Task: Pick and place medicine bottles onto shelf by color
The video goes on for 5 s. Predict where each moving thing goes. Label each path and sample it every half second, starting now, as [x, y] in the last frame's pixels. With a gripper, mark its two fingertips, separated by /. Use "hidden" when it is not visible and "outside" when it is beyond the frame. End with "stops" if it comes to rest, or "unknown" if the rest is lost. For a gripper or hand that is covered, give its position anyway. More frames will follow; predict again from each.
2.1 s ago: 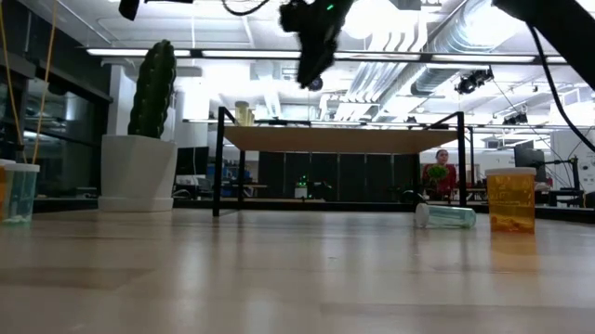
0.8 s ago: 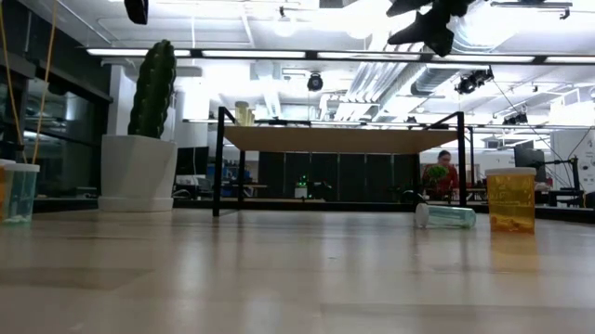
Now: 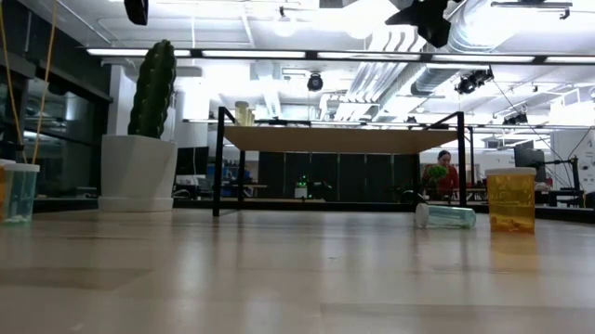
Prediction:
orange pill bottle: [511, 199] [511, 199] [511, 199] [511, 199] [511, 199] [511, 199] [522, 182] [469, 142] [372, 96] [274, 49] [274, 65]
robot's left gripper: outside outside outside outside outside outside outside outside outside [256, 34]/[256, 34] [263, 43]/[263, 43]
robot's right gripper: outside/[386, 23] [437, 42]/[440, 69] [457, 74]/[467, 103] [469, 112]/[489, 131] [497, 167]/[515, 172] [509, 196]/[525, 192] [522, 192]/[531, 191] [382, 7]/[391, 32] [290, 38]/[301, 49] [273, 41]/[282, 53] [266, 38]/[275, 49]

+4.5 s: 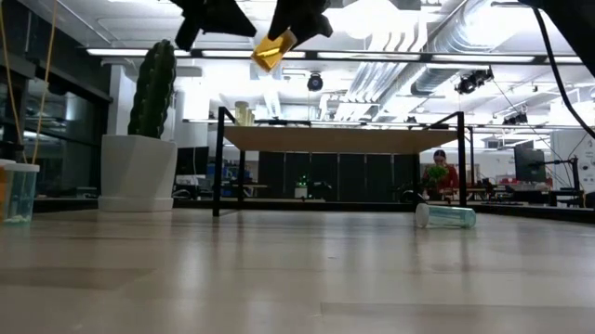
orange pill bottle: [274, 49] [274, 65] [273, 82] [276, 103] [279, 114] [278, 118] [277, 122] stops
robot's left gripper: [256, 34]/[256, 34] [263, 43]/[263, 43] [212, 10]/[212, 10] outside outside outside outside outside outside outside outside
robot's right gripper: [273, 41]/[282, 53] [266, 38]/[275, 49] [260, 52]/[272, 60] [262, 107]/[274, 109] [268, 111]/[282, 113] [270, 116]/[283, 117] [267, 118]/[280, 120] [266, 118]/[281, 120] [263, 115]/[279, 118] [284, 70]/[296, 77] [335, 47]/[343, 67]

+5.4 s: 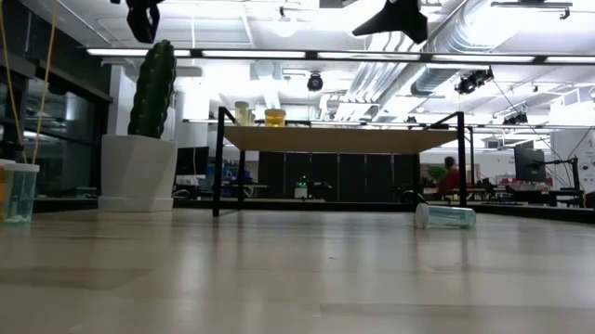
robot's left gripper: outside [157, 44]/[147, 19] [33, 117]/outside [10, 157]/outside [3, 172]/outside outside outside outside outside outside outside

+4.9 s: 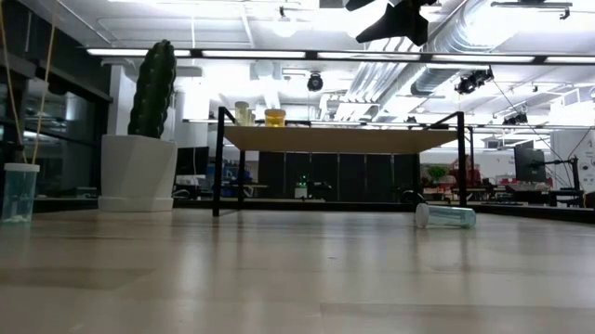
orange pill bottle with label: hidden hidden hidden hidden hidden hidden [142, 189] [194, 206] [206, 211] stops
robot's left gripper: outside outside outside outside outside outside outside [194, 7]/outside [248, 85]/[242, 42] [226, 180]/[215, 174] [198, 221]/[182, 234]
robot's right gripper: [349, 13]/[357, 41] [349, 13]/[357, 41] [348, 12]/[357, 42] [348, 13]/[357, 42] [348, 13]/[357, 42] [348, 13]/[357, 42] [346, 9]/[355, 39] [347, 10]/[356, 39] [371, 11]/[378, 40] [388, 22]/[393, 47] [388, 22]/[393, 47]

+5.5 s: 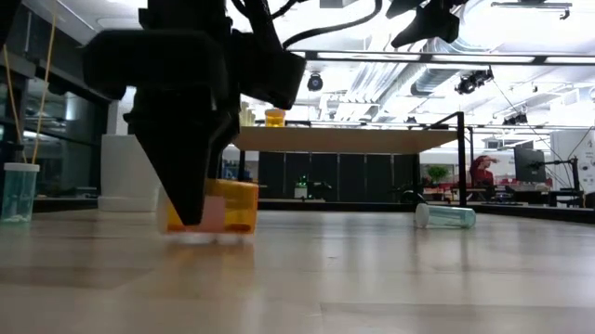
orange pill bottle with label: [208, 205] [228, 137] [248, 69] [263, 24] [274, 14] [275, 13] [277, 17] [295, 24] [333, 32] hidden hidden
robot's left gripper: [205, 215]/[195, 222] [229, 78]/[226, 72] [254, 36]/[256, 34] [256, 35]/[258, 34] [275, 20]/[277, 18] [271, 24]/[272, 23] [272, 24]/[273, 23] [266, 22]/[266, 13] [224, 17]/outside outside outside
robot's right gripper: [387, 22]/[393, 47] outside/[365, 18] outside/[288, 12] [277, 6]/[288, 32] outside/[283, 26] outside/[281, 20] outside/[281, 18] [304, 16]/[309, 33] [330, 18]/[335, 35] outside outside

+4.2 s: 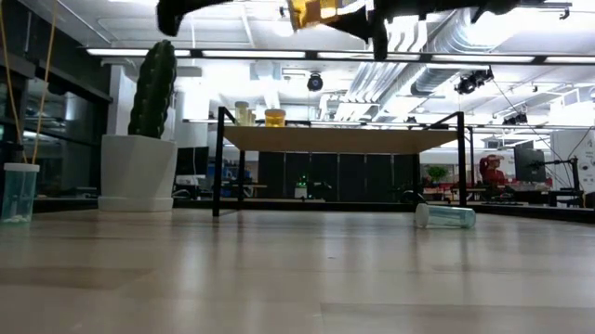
orange pill bottle with label: [313, 8] hidden hidden hidden hidden hidden hidden hidden [288, 47] [279, 81] [272, 109]
robot's left gripper: outside outside outside outside outside outside outside outside [288, 47]/[303, 41] [275, 97]/[292, 93] [267, 112]/[284, 110]
robot's right gripper: outside/[320, 20] outside outside outside outside outside outside outside outside stops

